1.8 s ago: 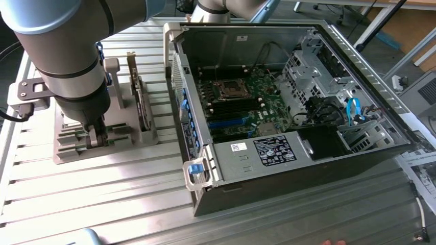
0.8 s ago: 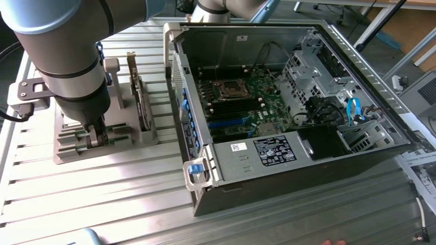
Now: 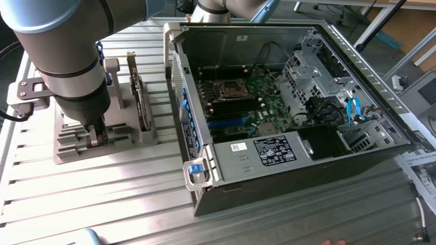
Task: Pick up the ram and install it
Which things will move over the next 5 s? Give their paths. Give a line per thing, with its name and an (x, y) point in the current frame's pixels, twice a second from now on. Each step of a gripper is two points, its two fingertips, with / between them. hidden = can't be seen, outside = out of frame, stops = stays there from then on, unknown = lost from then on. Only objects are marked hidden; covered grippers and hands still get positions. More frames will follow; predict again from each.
green RAM stick: (94, 144) (94, 144) (93, 143) (92, 142) (92, 141) (91, 140) (89, 137) (88, 135) (86, 133) (85, 131) (84, 129)
gripper: (100, 141)/(100, 142) (100, 141)/(100, 142) (100, 140)/(100, 141) (99, 139)/(99, 139) (98, 136)/(98, 137) (97, 134)/(97, 135) (96, 132)/(97, 133) (95, 130)/(96, 131) (94, 127)/(94, 128) (93, 125)/(93, 126) (92, 122)/(92, 123)

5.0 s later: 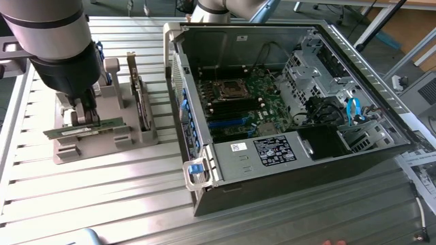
green RAM stick: (84, 129) (82, 126) (80, 123) (79, 120) (77, 117) (75, 114) (73, 111) (70, 106) (67, 102) (65, 98) (64, 96)
gripper: (92, 122)/(92, 123) (91, 119)/(91, 120) (89, 116)/(90, 117) (88, 113)/(88, 114) (87, 110)/(87, 111) (85, 107)/(85, 108) (84, 104)/(84, 105) (82, 99)/(82, 100) (79, 93)/(80, 94) (78, 89)/(78, 90) (76, 86)/(76, 87)

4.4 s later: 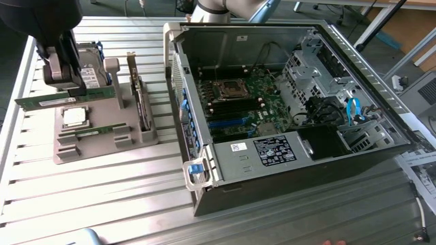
green RAM stick: (65, 98) (64, 96) (63, 94) (61, 92) (60, 90) (61, 90) (64, 90) (69, 89) (74, 89) (83, 89) (91, 88)
gripper: (78, 90)/(78, 91) (76, 87)/(77, 88) (75, 83)/(75, 84) (74, 82)/(74, 83) (74, 81)/(74, 83) (75, 81)/(75, 82) (77, 81)/(78, 82) (84, 81)/(84, 82) (89, 81)/(89, 82) (96, 80)/(96, 81) (104, 80)/(104, 81)

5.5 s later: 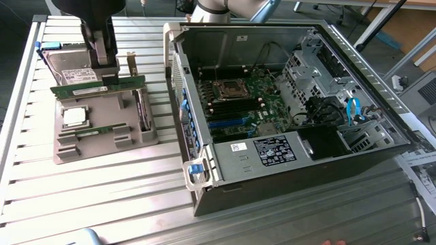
green RAM stick: (98, 88) (106, 87) (113, 87) (121, 86) (128, 86) (135, 85) (144, 85) (152, 84) (160, 83) (169, 82) (178, 82)
gripper: (111, 79)/(111, 80) (119, 79)/(119, 80) (126, 78)/(126, 79) (133, 78)/(134, 79) (141, 78)/(141, 79) (148, 77)/(149, 78) (156, 77)/(156, 78) (164, 76)/(164, 77) (172, 76)/(172, 77) (179, 75)/(180, 76) (187, 75)/(187, 76)

